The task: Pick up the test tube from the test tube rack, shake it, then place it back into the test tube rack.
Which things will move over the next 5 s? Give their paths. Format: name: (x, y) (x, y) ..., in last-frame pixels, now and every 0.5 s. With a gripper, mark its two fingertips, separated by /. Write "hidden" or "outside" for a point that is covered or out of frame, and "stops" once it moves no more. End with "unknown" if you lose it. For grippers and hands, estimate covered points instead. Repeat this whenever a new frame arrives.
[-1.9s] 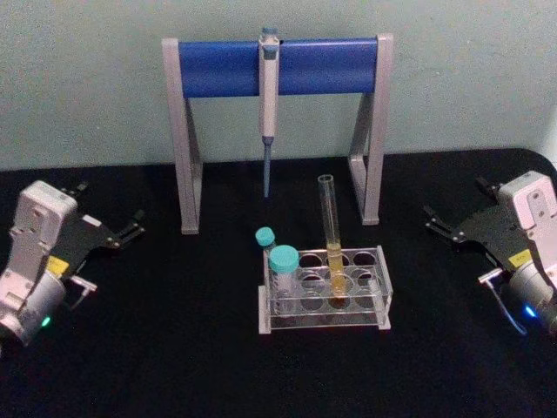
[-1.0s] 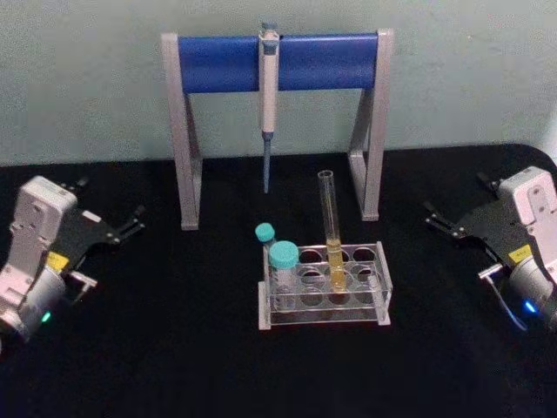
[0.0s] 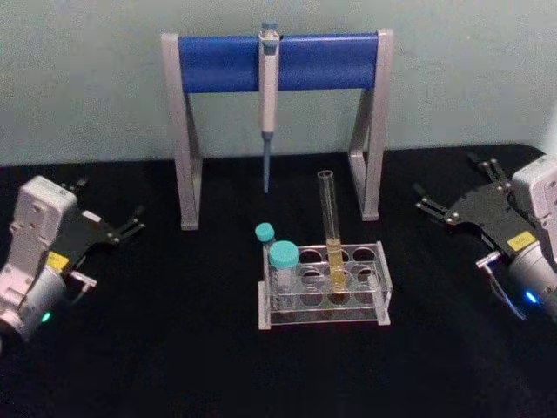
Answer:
glass test tube with yellow liquid: (332, 239) (332, 239) (332, 239) (332, 239) (332, 239) (332, 239) (332, 239) (333, 238) (336, 232) (341, 217) (359, 163)
robot's right gripper: (421, 195)/(471, 164) (368, 206)/(413, 165) (327, 220)/(367, 181) (317, 219)/(356, 187) (312, 222)/(351, 192) (312, 222)/(350, 192) (314, 220)/(346, 194) (324, 212)/(338, 201) (327, 211)/(336, 203) (336, 195)/(345, 188) (362, 133)/(372, 127)

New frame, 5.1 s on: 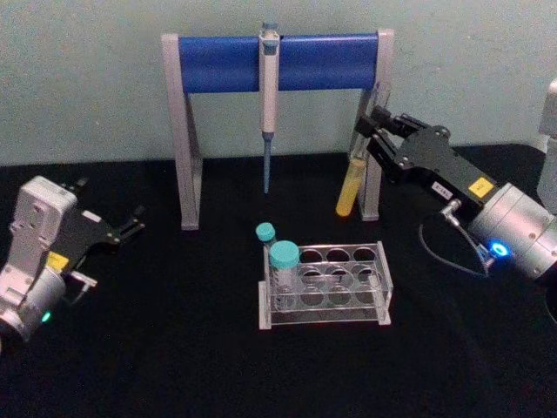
glass test tube with yellow liquid: (363, 151) (359, 150) (360, 173) (360, 196) (391, 172) (378, 143) (364, 168) (382, 180) (387, 152) (351, 153) (357, 184)
robot's right gripper: (366, 128)/(376, 121) (364, 131)/(375, 123) (356, 134)/(366, 126) (352, 173)/(359, 163) (384, 153)/(394, 142) (381, 113)/(393, 107) (362, 136)/(370, 130) (380, 164)/(387, 155) (386, 133)/(396, 123) (347, 131)/(358, 123) (342, 170)/(349, 162)

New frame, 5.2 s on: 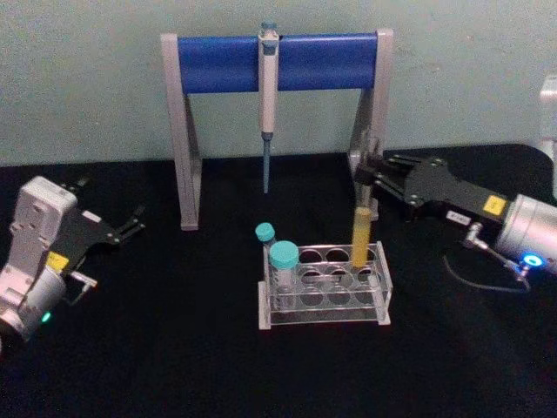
glass test tube with yellow liquid: (364, 199) (374, 158) (355, 163) (354, 173) (354, 173) (354, 174) (351, 181) (346, 198) (340, 215) (337, 226) (336, 232)
robot's right gripper: (363, 176)/(370, 168) (370, 129)/(380, 120) (353, 143)/(362, 134) (353, 151)/(362, 141) (354, 150)/(362, 140) (354, 152)/(362, 142) (349, 164)/(357, 154) (341, 181)/(349, 171) (336, 197)/(343, 188) (332, 208)/(339, 199) (330, 217)/(337, 208)

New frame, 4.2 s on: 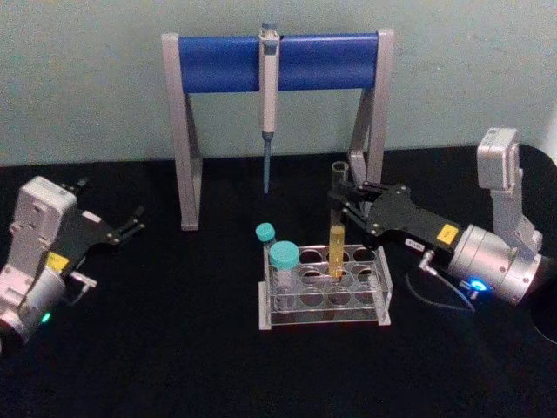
glass test tube with yellow liquid: (338, 222) (337, 229) (336, 235) (335, 239) (335, 241) (329, 242) stops
robot's right gripper: (334, 203)/(341, 194) (331, 211)/(339, 202) (329, 220)/(336, 210) (329, 222)/(336, 213) (330, 221)/(337, 212) (324, 226)/(339, 207) (318, 234)/(345, 200) (317, 236)/(347, 199) (326, 210)/(359, 171) (388, 164)/(438, 141) (402, 214)/(452, 196)

